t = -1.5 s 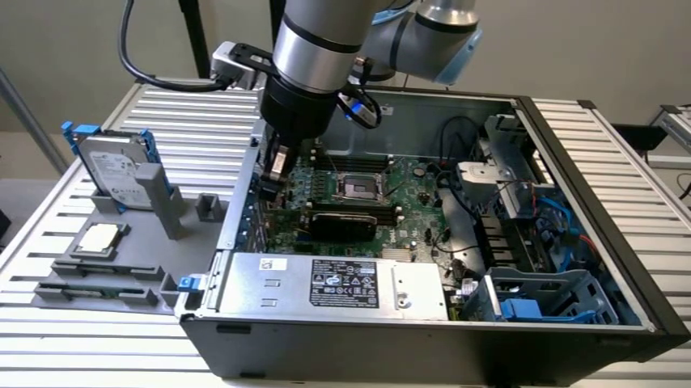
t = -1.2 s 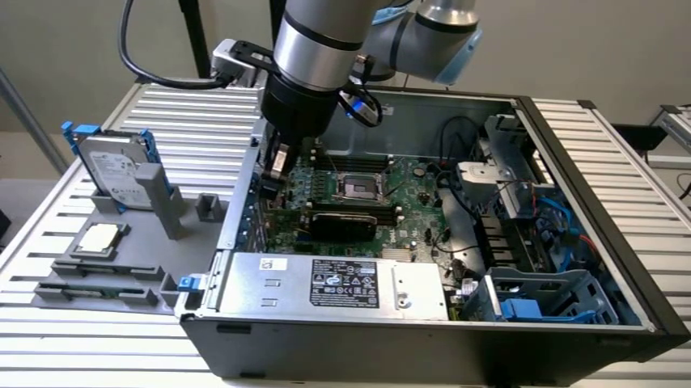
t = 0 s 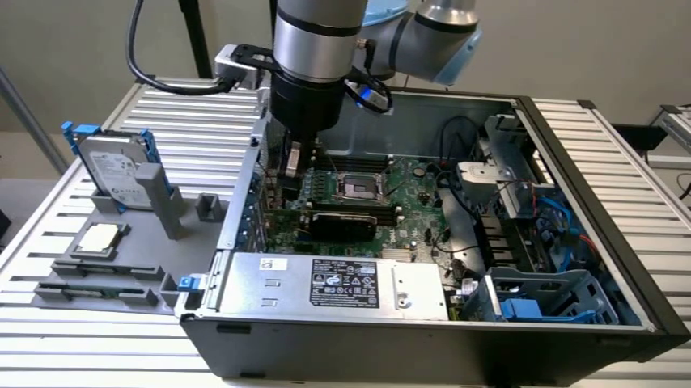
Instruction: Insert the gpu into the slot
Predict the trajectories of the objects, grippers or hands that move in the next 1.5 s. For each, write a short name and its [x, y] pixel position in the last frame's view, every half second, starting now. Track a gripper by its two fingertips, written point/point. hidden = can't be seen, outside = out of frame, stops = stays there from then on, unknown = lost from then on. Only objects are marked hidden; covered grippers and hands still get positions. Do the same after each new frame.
gripper: [290, 195]/[290, 195] [304, 196]/[304, 197] [317, 197]/[317, 198] [328, 198]/[328, 199]

